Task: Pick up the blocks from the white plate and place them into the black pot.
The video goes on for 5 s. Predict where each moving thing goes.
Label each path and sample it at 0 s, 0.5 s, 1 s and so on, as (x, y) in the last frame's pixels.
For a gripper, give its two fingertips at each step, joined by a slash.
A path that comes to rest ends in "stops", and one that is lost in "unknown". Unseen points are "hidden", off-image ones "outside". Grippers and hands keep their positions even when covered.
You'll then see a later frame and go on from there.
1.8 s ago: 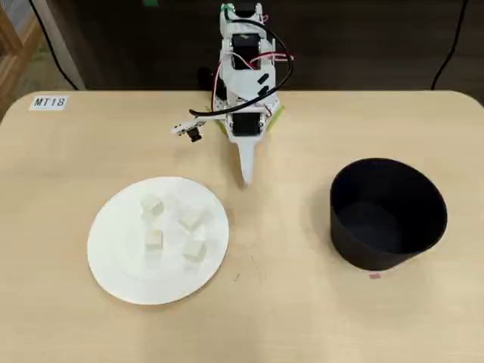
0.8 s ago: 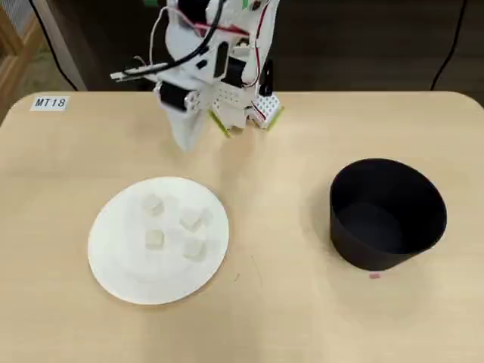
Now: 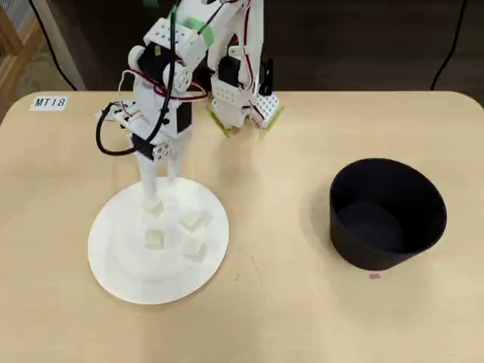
white cube block: (152, 205) (152, 205) (147, 207) (163, 211) (386, 180) (392, 198) (388, 237) (374, 221) stops
gripper: (168, 182)/(150, 195) (157, 194)/(131, 219) (158, 203)/(150, 211) (119, 213)/(110, 217) (389, 185)/(401, 185) (394, 203)/(406, 204) (381, 204)/(409, 206) (223, 208)/(223, 208) (164, 187)/(164, 187) (167, 195)/(167, 195) (159, 213)/(159, 222)

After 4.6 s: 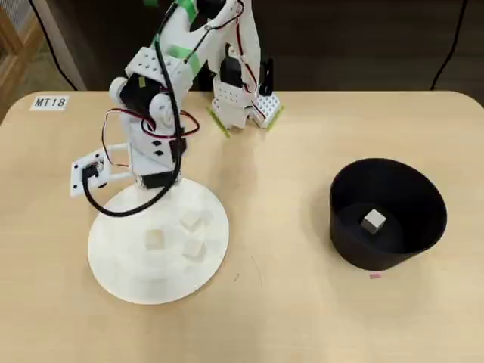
white cube block: (154, 239) (154, 239) (154, 239) (153, 240) (155, 241) (229, 223) (333, 203) (343, 212) (351, 219) (356, 213) (359, 209)
gripper: (165, 197)/(165, 197) (160, 215)/(159, 236) (161, 220)/(156, 259) (158, 233)/(153, 251) (152, 238)/(149, 249) (243, 226)/(238, 232) (362, 195)/(361, 202) (379, 195)/(379, 201) (374, 196)/(374, 201) (221, 211)/(221, 211) (195, 225)/(185, 245)

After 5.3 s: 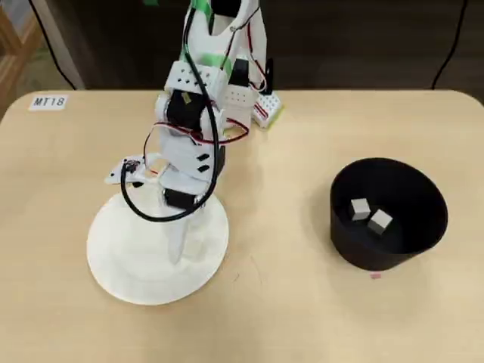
white cube block: (194, 249) (194, 249) (191, 253) (251, 242) (311, 227) (368, 197) (385, 212) (394, 243) (398, 240) stops
gripper: (194, 227)/(177, 261) (202, 245)/(191, 280) (196, 250)/(192, 260) (189, 262)/(184, 271) (342, 219)/(345, 221) (368, 201)/(372, 204) (381, 195)/(404, 200) (292, 199)/(292, 199) (197, 195)/(197, 195) (193, 204)/(192, 204) (195, 199)/(164, 222)

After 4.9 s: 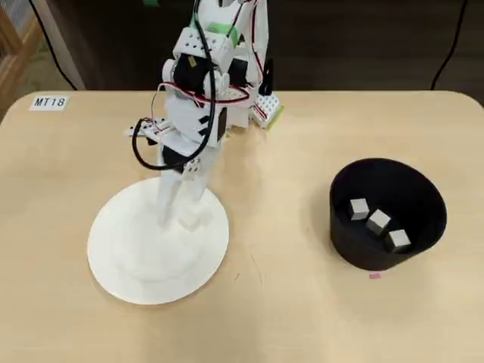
white cube block: (378, 222) (378, 222) (378, 222) (378, 222) (378, 222) (378, 222) (378, 222) (378, 214) (378, 209) stops
white cube block: (191, 220) (190, 220) (189, 222) (186, 229) (258, 209) (348, 163) (364, 175) (373, 223) (367, 240) (363, 238) (363, 238)
gripper: (194, 199)/(164, 221) (197, 209)/(167, 236) (193, 224)/(176, 240) (185, 235)/(178, 241) (272, 208)/(272, 208) (364, 164)/(372, 160) (366, 179)/(376, 177) (370, 189)/(413, 180) (344, 196)/(344, 196) (261, 179)/(261, 179) (256, 171)/(256, 171)

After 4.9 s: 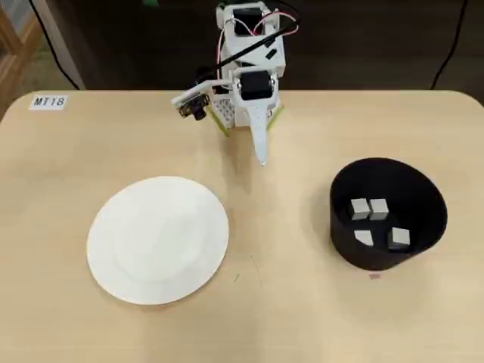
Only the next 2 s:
gripper: (261, 167)/(261, 167) (250, 182)/(250, 182) stops

